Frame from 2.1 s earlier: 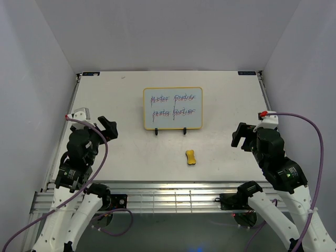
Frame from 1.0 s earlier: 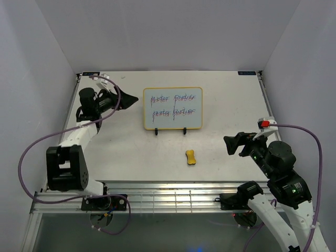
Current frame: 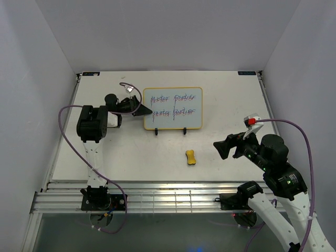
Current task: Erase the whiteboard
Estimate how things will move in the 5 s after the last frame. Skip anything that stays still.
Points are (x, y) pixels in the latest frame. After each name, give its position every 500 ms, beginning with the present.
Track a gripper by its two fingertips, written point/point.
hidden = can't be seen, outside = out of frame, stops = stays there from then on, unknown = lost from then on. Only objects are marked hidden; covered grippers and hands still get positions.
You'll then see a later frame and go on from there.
yellow-framed whiteboard: (173, 108) (173, 108) (173, 108) (173, 106) (171, 95) (162, 91) (150, 95) (141, 102) (142, 104) (143, 106) (143, 107)
robot's left gripper: (152, 112)/(152, 112) (152, 111)/(152, 111) (152, 110)/(152, 110) (152, 110)/(152, 110) (150, 102)/(150, 102) (137, 77)/(137, 77) (121, 91)/(121, 91) (124, 106)/(125, 107) (125, 107)/(126, 108) stops
robot's right gripper: (214, 142)/(230, 135) (214, 143)/(230, 136) (214, 143)/(230, 136) (215, 141)/(230, 135) (215, 140)/(230, 135) (201, 139)/(215, 137) (186, 153)/(200, 148) (186, 156)/(196, 152) (186, 157)/(193, 154) stops

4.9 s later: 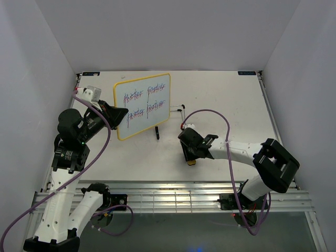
yellow-framed whiteboard: (143, 107) (143, 107) (144, 108) (151, 121) (160, 137) (167, 152) (167, 154) (167, 156) stops
yellow bone-shaped eraser: (191, 157) (191, 157) (191, 157) (184, 154) (176, 150) (166, 146) (164, 144) (162, 142) (163, 140) (163, 141) (147, 141)
robot's left gripper: (127, 108)/(127, 108) (127, 108)/(127, 108) (127, 108)/(128, 109) (129, 110)/(129, 110) (147, 133)/(147, 133) (149, 147)/(149, 147) (150, 149)/(150, 149) (149, 150)/(149, 150) (149, 152)/(149, 152) stops
robot's right gripper: (186, 157)/(192, 155) (186, 157)/(192, 155) (187, 157)/(192, 155) (193, 151)/(199, 150) (189, 142)/(194, 140) (164, 146)/(168, 142) (149, 144)/(152, 140) (147, 143)/(150, 139) (162, 139)/(165, 137) (161, 143)/(165, 140) (143, 140)/(147, 137)

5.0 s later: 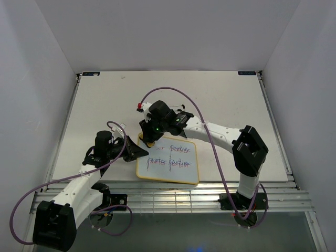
yellow bone-shaped eraser: (146, 141) (157, 146) (163, 146) (154, 148) (171, 148) (178, 148) (168, 150) (177, 150) (168, 152) (182, 148) (184, 148)
robot's right gripper: (143, 141)/(147, 138) (155, 146)/(159, 144) (161, 146)/(164, 143) (144, 148)/(147, 145) (176, 147)/(179, 146) (177, 147)/(181, 146) (158, 151)/(162, 149) (179, 149)/(183, 148) (160, 153)/(164, 151) (184, 147)/(187, 146) (185, 146)/(189, 145)

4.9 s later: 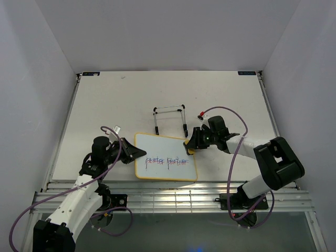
yellow bone-shaped eraser: (189, 148) (166, 148) (176, 147) (192, 145) (196, 145) (168, 160) (147, 167) (149, 163) (153, 159) (151, 163) (153, 160)
robot's right gripper: (186, 146)/(190, 146) (162, 147)/(166, 145) (178, 141)/(181, 140) (191, 142)/(195, 141) (193, 140)/(197, 139) (165, 160)/(168, 157) (143, 167)/(145, 163) (139, 168)/(142, 164) (153, 156)/(156, 153) (149, 162)/(152, 159) (147, 162)/(150, 158)

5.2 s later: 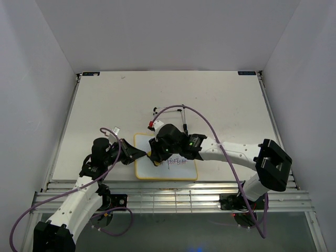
yellow-framed whiteboard: (165, 156) (165, 158) (166, 160) (164, 158) (164, 158) (164, 158) (164, 158) (160, 156) (155, 150) (156, 135) (166, 115)
yellow bone-shaped eraser: (154, 159) (159, 160) (149, 168) (185, 160) (186, 161) (166, 166) (180, 161) (187, 156) (201, 152) (221, 146) (224, 151)
robot's left gripper: (145, 154)/(145, 153) (146, 156)/(146, 155) (145, 156)/(145, 156) (144, 155)/(144, 154) (144, 155)/(144, 154) (144, 155)/(144, 155) (144, 155)/(144, 154) (142, 154)/(142, 153) (136, 145)/(136, 145) (137, 131)/(137, 131) (145, 114)/(145, 114)
robot's right gripper: (152, 157)/(155, 154) (164, 160)/(168, 158) (147, 166)/(150, 163) (183, 158)/(187, 157) (183, 159)/(186, 159) (152, 168)/(155, 166) (178, 160)/(182, 159) (183, 153)/(186, 153) (198, 150)/(201, 151) (223, 145)/(228, 146) (222, 147)/(232, 149)

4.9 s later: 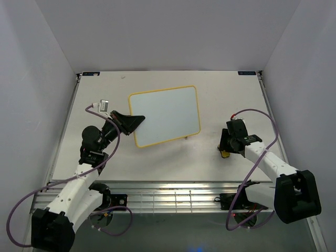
yellow-framed whiteboard: (165, 116) (170, 109) (172, 105) (173, 106) (171, 109) (169, 111) stops
robot's left gripper: (144, 116)/(144, 116) (151, 107)/(151, 107) (154, 101)/(154, 102) (153, 104)/(153, 104) (151, 106)/(152, 106) (149, 109)/(149, 109) (148, 111)/(148, 111) (146, 114)/(147, 115) (140, 115)/(147, 119) (127, 111)/(137, 111) (108, 96)/(120, 94)
robot's right gripper: (222, 147)/(231, 149) (223, 141)/(233, 142) (221, 141)/(232, 141) (219, 142)/(230, 141) (218, 142)/(229, 141) (218, 141)/(229, 141) (217, 142)/(227, 141) (216, 141)/(227, 140) (216, 141)/(227, 140) (215, 141)/(231, 139) (216, 140)/(231, 139)

